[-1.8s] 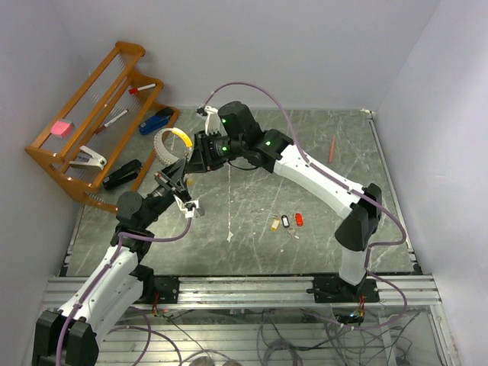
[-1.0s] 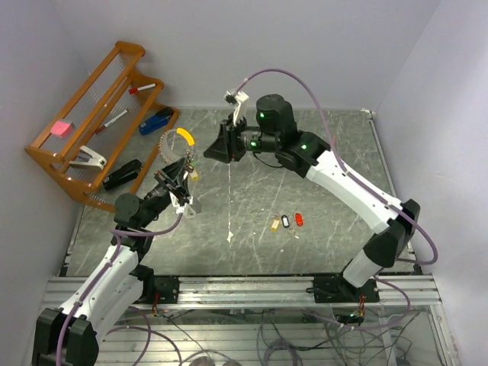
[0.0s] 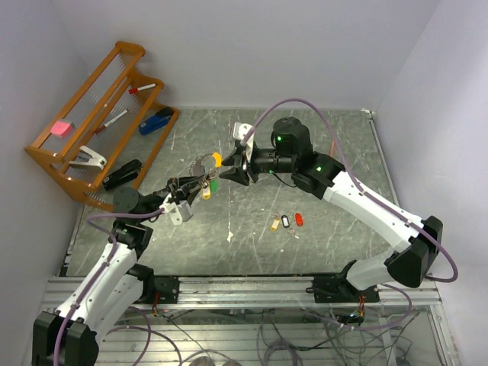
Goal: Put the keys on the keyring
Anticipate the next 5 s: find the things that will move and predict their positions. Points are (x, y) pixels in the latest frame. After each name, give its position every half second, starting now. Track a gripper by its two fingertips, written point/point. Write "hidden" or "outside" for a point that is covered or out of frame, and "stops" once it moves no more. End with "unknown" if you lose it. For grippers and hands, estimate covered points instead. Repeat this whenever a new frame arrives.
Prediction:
large metal keyring with yellow grip and tagged keys: (206, 167) (213, 176) (217, 181) (220, 185) (223, 183) stops
robot's left gripper: (209, 176)/(209, 177) (214, 185)/(215, 186) (219, 192)/(219, 192) (219, 198)/(219, 198) (223, 195)/(223, 196) (225, 189)/(225, 189) stops
robot's right gripper: (219, 175)/(221, 164) (227, 187)/(227, 178) (228, 201)/(229, 194) (224, 198)/(224, 192) (225, 203)/(226, 197) (229, 204)/(229, 198) (225, 200)/(225, 195) (223, 201)/(223, 195) (224, 199)/(226, 190) stops

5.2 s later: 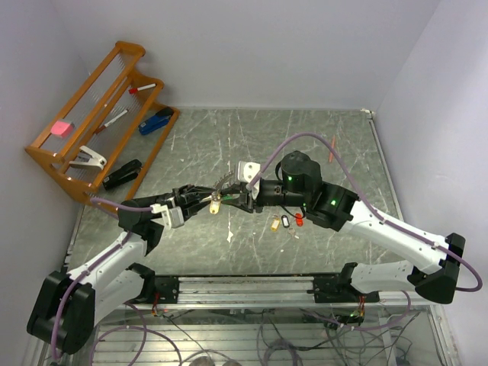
large metal keyring with yellow grip and tagged keys: (226, 185) (226, 191) (226, 191) (226, 192) (226, 201) (225, 215) (227, 205) (234, 208) (232, 207) (228, 206) (229, 200)
robot's left gripper: (226, 192)/(226, 192) (227, 197)/(227, 197) (227, 197)/(227, 197) (227, 198)/(227, 198) (227, 194)/(227, 197) (226, 188)/(227, 199) (226, 194)/(226, 204) (226, 197)/(226, 198) stops
robot's right gripper: (222, 200)/(222, 192) (222, 202)/(222, 196) (222, 201)/(222, 196) (221, 199)/(221, 198) (221, 197)/(221, 196) (228, 197)/(228, 196) (230, 195)/(230, 194) (231, 198)/(231, 197) (231, 195)/(231, 194) (229, 191)/(229, 190) (225, 185)/(226, 184)

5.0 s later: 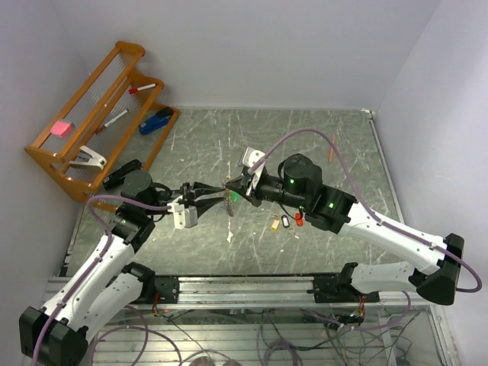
robot's left gripper: (224, 189)/(225, 197) (218, 175)/(222, 189) (221, 175)/(222, 181) (223, 182)/(224, 187) (224, 183)/(225, 187) (224, 182)/(225, 187) (225, 184)/(225, 189) stops

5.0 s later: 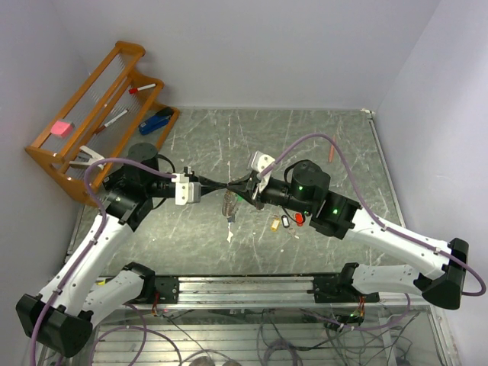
robot's right gripper: (227, 185)/(228, 183) (230, 182)/(234, 174) (226, 190)/(230, 181) (226, 200)/(228, 192) (223, 199)/(225, 194) (222, 195)/(222, 194) (223, 193)/(223, 192) (225, 188)/(225, 187) (226, 186)/(227, 185) (228, 183)/(229, 182) (228, 180)/(229, 180)

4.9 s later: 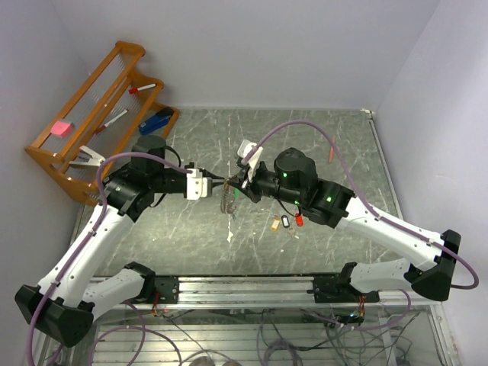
large metal keyring with yellow grip and tagged keys: (226, 197) (225, 197) (224, 197) (224, 198) (225, 200) (224, 200) (226, 199) (226, 199) (226, 200) (221, 193) (216, 179)
robot's left gripper: (223, 179)/(223, 182) (220, 175)/(220, 177) (222, 183)/(222, 188) (223, 182)/(223, 187) (223, 177)/(223, 181) (222, 176)/(222, 180) (223, 178)/(223, 181) (224, 180)/(224, 184) (225, 181)/(225, 181) (219, 179)/(219, 179) (208, 171)/(208, 171)

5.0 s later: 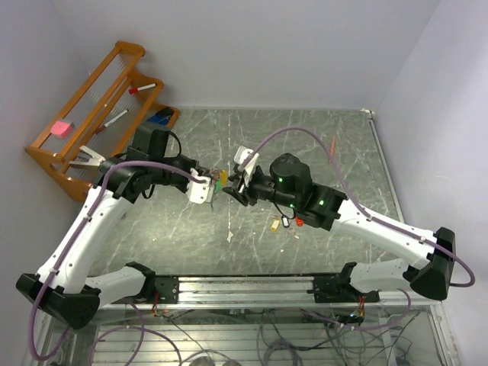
large metal keyring with yellow grip and tagged keys: (217, 179) (211, 181) (210, 179) (211, 177) (220, 177) (226, 179) (223, 181) (223, 174) (242, 167) (228, 183) (230, 183)
robot's left gripper: (209, 171)/(209, 171) (206, 174)/(206, 174) (206, 170)/(206, 170) (204, 168)/(204, 168) (213, 161)/(212, 165) (215, 157)/(214, 163) (212, 140)/(213, 146) (221, 128)/(224, 135) (214, 134)/(215, 142) (225, 133)/(225, 140) (232, 147)/(231, 154)
robot's right gripper: (223, 188)/(227, 178) (208, 185)/(211, 179) (205, 173)/(206, 172) (203, 172)/(204, 171) (212, 168)/(212, 167) (218, 168)/(219, 167) (228, 164)/(228, 163) (228, 158)/(228, 157) (241, 156)/(241, 155) (235, 165)/(236, 164) (235, 165)/(235, 164)

